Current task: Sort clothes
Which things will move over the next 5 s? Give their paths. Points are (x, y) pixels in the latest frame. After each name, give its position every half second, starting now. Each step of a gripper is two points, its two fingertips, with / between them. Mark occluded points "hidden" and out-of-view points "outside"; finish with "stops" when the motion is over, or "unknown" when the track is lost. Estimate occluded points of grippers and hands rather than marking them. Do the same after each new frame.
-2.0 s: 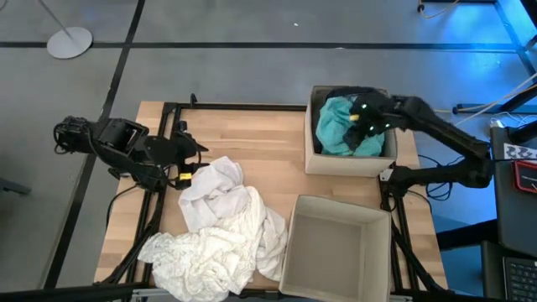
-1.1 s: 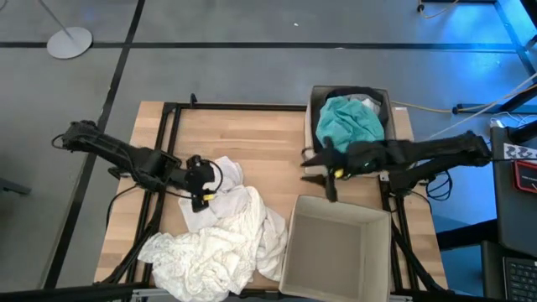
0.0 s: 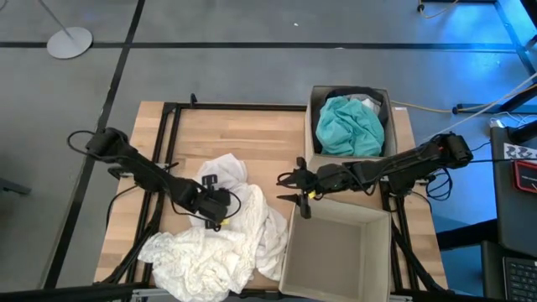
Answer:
plain white garment: (219, 192) (224, 187) (228, 182) (231, 182) (231, 184) (234, 182) (249, 174) (285, 151) (326, 134) (355, 145) (323, 191)
robot's left gripper: (224, 201)/(224, 202) (229, 184)/(229, 184) (231, 177)/(231, 177) (235, 180)/(235, 180) (237, 186)/(237, 186) (231, 175)/(230, 183) (215, 161)/(214, 173) (213, 162)/(213, 173) (214, 162)/(215, 173) (218, 165)/(219, 176) (218, 165)/(219, 176)
robot's right gripper: (276, 197)/(276, 185) (275, 196)/(275, 184) (263, 189)/(263, 177) (244, 187)/(245, 175) (223, 196)/(223, 185) (227, 181)/(227, 180) (255, 148)/(255, 147) (296, 114)/(296, 113) (382, 57)/(382, 55) (372, 106)/(372, 104) (342, 166)/(342, 165)

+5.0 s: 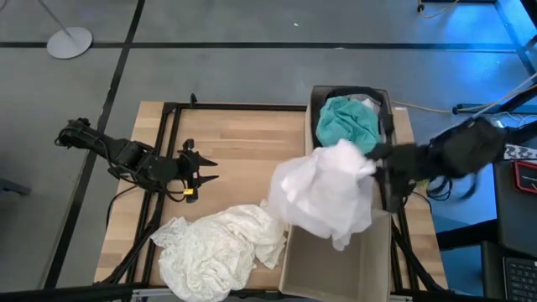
plain white garment: (323, 191) (321, 201) (322, 211) (325, 221) (328, 230) (331, 233) (332, 234) (332, 234) (332, 235) (332, 234) (330, 230)
beige fabric bin: (337, 247) (337, 247) (337, 246) (338, 244) (338, 242) (338, 242) (338, 242) (337, 243) (336, 244) (335, 243) (334, 237)
robot's right gripper: (342, 166)/(342, 165) (330, 202)/(330, 201) (329, 225)/(329, 224) (338, 244)/(343, 236) (338, 243)/(342, 227) (317, 195)/(326, 182) (320, 196)/(327, 183) (321, 194)/(324, 187) (322, 190)/(323, 188) (320, 190)/(321, 188) (325, 198)/(329, 187)

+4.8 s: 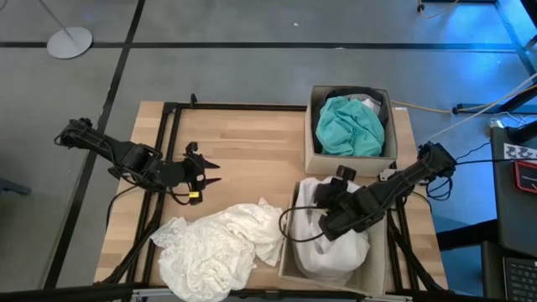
robot's right gripper: (321, 193)/(324, 185) (327, 196)/(331, 186) (326, 186)/(326, 185) (317, 195)/(317, 195) (324, 207)/(324, 205) (323, 204)/(333, 192) (318, 197)/(327, 187) (322, 191)/(322, 190) (323, 196)/(323, 196) (349, 236)/(349, 236) (339, 220)/(340, 220)

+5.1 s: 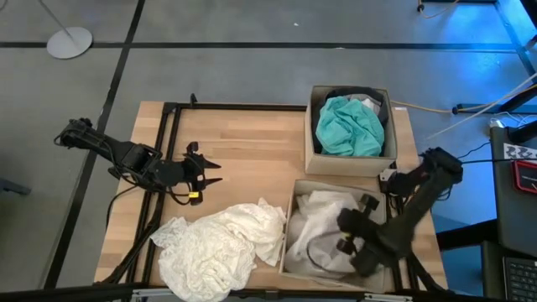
robot's left gripper: (221, 168)/(222, 178) (221, 168)/(222, 178) (224, 174)/(225, 184) (242, 204)/(240, 215) (249, 213)/(246, 227) (245, 225)/(242, 238) (243, 227)/(242, 233) (241, 216)/(241, 217) (229, 201)/(229, 202) stops
robot's right gripper: (341, 215)/(341, 215) (343, 215)/(346, 209) (337, 220)/(342, 208) (328, 225)/(332, 212) (324, 226)/(329, 214) (324, 225)/(328, 212) (323, 226)/(327, 213) (319, 226)/(324, 213) (304, 215)/(308, 201) (261, 218)/(261, 202) (245, 227)/(244, 202)

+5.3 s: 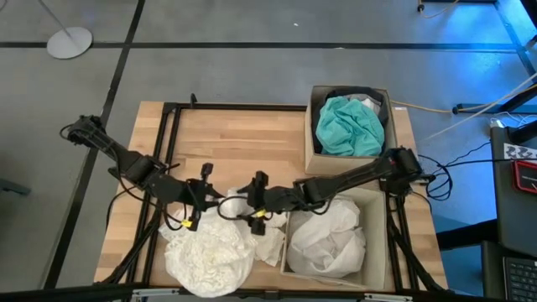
cream lace garment: (210, 244) (210, 245) (211, 245) (211, 245) (211, 241) (226, 211) (276, 171) (309, 151) (320, 164) (331, 176) (323, 194)
robot's left gripper: (230, 202)/(230, 203) (229, 203)/(229, 204) (233, 204)/(232, 206) (235, 206)/(235, 208) (228, 198)/(226, 209) (208, 185)/(207, 196) (209, 186)/(207, 196) (213, 187)/(212, 197) (218, 187)/(217, 198) (223, 189)/(223, 199) (229, 192)/(228, 202)
robot's right gripper: (235, 217)/(238, 193) (236, 236)/(233, 213) (221, 226)/(221, 203) (217, 224)/(217, 207) (218, 212)/(218, 208) (228, 188)/(228, 184) (267, 155)/(267, 151) (315, 119)/(315, 114) (352, 112)/(351, 108) (344, 146)/(345, 143) (338, 197)/(339, 194)

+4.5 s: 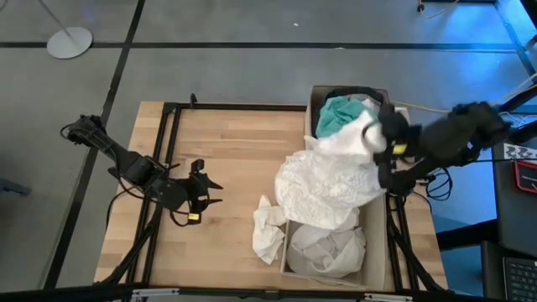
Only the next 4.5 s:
cream lace garment: (331, 176) (323, 194) (321, 203) (323, 204) (325, 206) (326, 208) (329, 207) (333, 208) (336, 214) (337, 222)
robot's left gripper: (223, 189)/(223, 199) (229, 192)/(228, 202) (229, 192)/(228, 203) (230, 191)/(230, 202) (233, 192)/(232, 203) (251, 184)/(252, 193) (286, 179)/(286, 189) (306, 196)/(304, 207) (309, 214)/(306, 224) (286, 213)/(283, 223)
robot's right gripper: (344, 146)/(345, 143) (338, 197)/(339, 194) (336, 215)/(339, 212) (349, 235)/(357, 223) (325, 190)/(333, 175) (300, 171)/(308, 157) (304, 194)/(310, 178) (315, 217)/(320, 199) (309, 192)/(317, 176) (311, 211)/(317, 197)

